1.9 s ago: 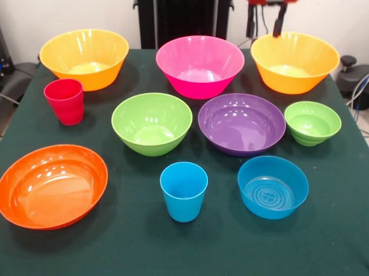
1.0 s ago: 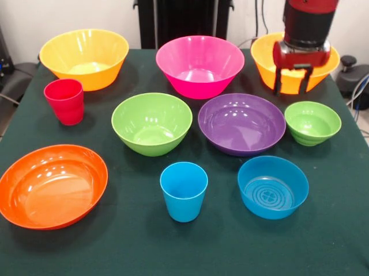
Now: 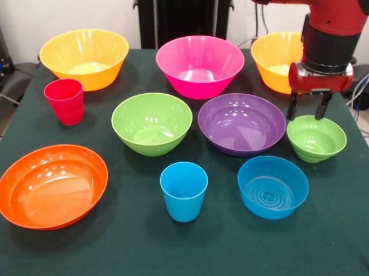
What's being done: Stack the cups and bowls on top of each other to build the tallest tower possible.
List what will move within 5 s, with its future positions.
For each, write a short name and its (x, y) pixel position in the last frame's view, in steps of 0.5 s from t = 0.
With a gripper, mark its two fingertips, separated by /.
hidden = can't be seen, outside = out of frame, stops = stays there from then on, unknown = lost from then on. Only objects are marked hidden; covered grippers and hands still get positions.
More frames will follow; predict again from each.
small green bowl: (316, 138) (316, 138) (316, 138) (316, 138) (321, 133) (328, 130) (328, 129) (322, 136) (306, 139) (298, 142) (298, 141)
shallow purple bowl: (242, 124) (242, 124) (242, 124) (242, 124) (242, 124) (242, 124) (242, 124) (242, 124) (233, 123) (230, 123) (230, 122)
gripper: (318, 119)/(298, 119) (325, 116)/(303, 116) (333, 109)/(311, 109) (351, 116)/(329, 115) (359, 131)/(338, 130) (357, 139)/(337, 137) (352, 141)/(332, 139) (345, 146)/(325, 144) (331, 150)/(310, 146) (325, 150)/(303, 146) (327, 154)/(305, 150)

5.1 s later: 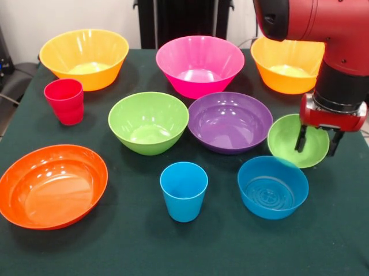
small green bowl: (298, 141) (299, 142) (295, 143) (299, 144) (296, 130) (294, 117) (321, 117) (364, 120) (368, 124) (367, 130) (368, 133)
shallow purple bowl: (230, 122) (230, 122) (227, 121) (227, 121) (225, 121) (219, 118) stops
large green bowl: (149, 122) (149, 122) (145, 122) (145, 122) (144, 122) (138, 122) stops
gripper: (327, 155)/(305, 151) (325, 157)/(304, 154) (320, 155)/(319, 154) (324, 154)/(324, 154) (321, 140)/(321, 140) (314, 128)/(314, 128) (345, 129)/(345, 129) outside outside outside outside

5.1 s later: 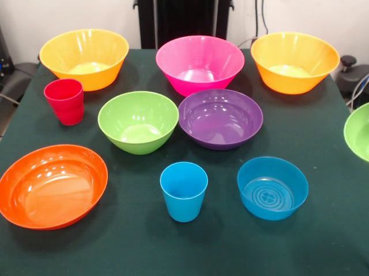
small green bowl: (368, 133) (364, 140) (345, 149) (314, 165) (281, 169) (248, 164) (233, 146) (207, 147) (182, 159) (160, 172) (154, 163)
gripper: outside outside outside (341, 176)/(341, 176) (306, 186)/(306, 186) (276, 179)/(276, 179) (263, 160)/(263, 160) (239, 159)/(239, 159) (212, 175)/(212, 175) (194, 186)/(194, 186) (188, 177)/(188, 177)

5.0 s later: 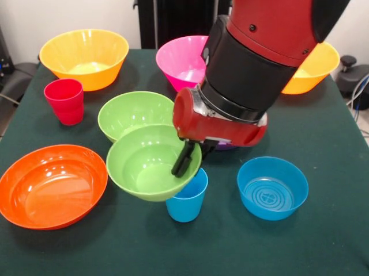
small green bowl: (154, 163) (143, 147) (149, 141) (163, 139) (178, 140) (183, 146) (185, 152) (185, 156) (186, 160) (186, 166) (187, 169)
gripper: (188, 177)/(188, 177) (173, 158)/(173, 158) (179, 154)/(179, 154) (190, 151)/(190, 151) (205, 151)/(205, 151) (210, 159)/(210, 159) (211, 164)/(211, 164) (211, 166)/(211, 166) (212, 171)/(212, 171) (214, 177)/(214, 177) (214, 181)/(214, 181)

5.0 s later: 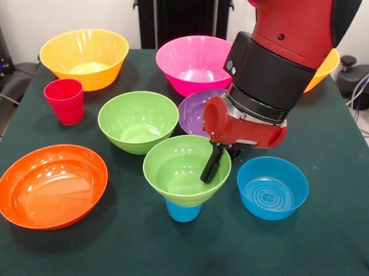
small green bowl: (187, 170) (183, 171) (180, 170) (186, 166) (196, 162) (188, 156) (179, 151) (177, 152) (176, 153) stops
gripper: (215, 181)/(215, 181) (210, 182)/(210, 182) (204, 182)/(204, 182) (210, 177)/(210, 177) (219, 172)/(219, 172) (209, 166)/(209, 166) (200, 162)/(200, 162) (198, 162)/(198, 162) (197, 163)/(197, 163) stops

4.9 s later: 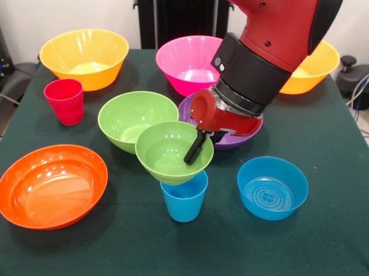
small green bowl: (174, 152) (175, 156) (173, 155) (172, 154) (171, 153) (175, 153) (180, 155) (186, 157) (191, 160) (193, 161) (192, 163)
gripper: (196, 163)/(196, 163) (197, 167)/(197, 167) (195, 166)/(195, 166) (194, 165)/(194, 165) (193, 165)/(193, 165) (197, 165)/(197, 165) (203, 167)/(203, 167) (208, 168)/(208, 168) (214, 170)/(214, 170) (215, 172)/(215, 172) (214, 174)/(214, 174)

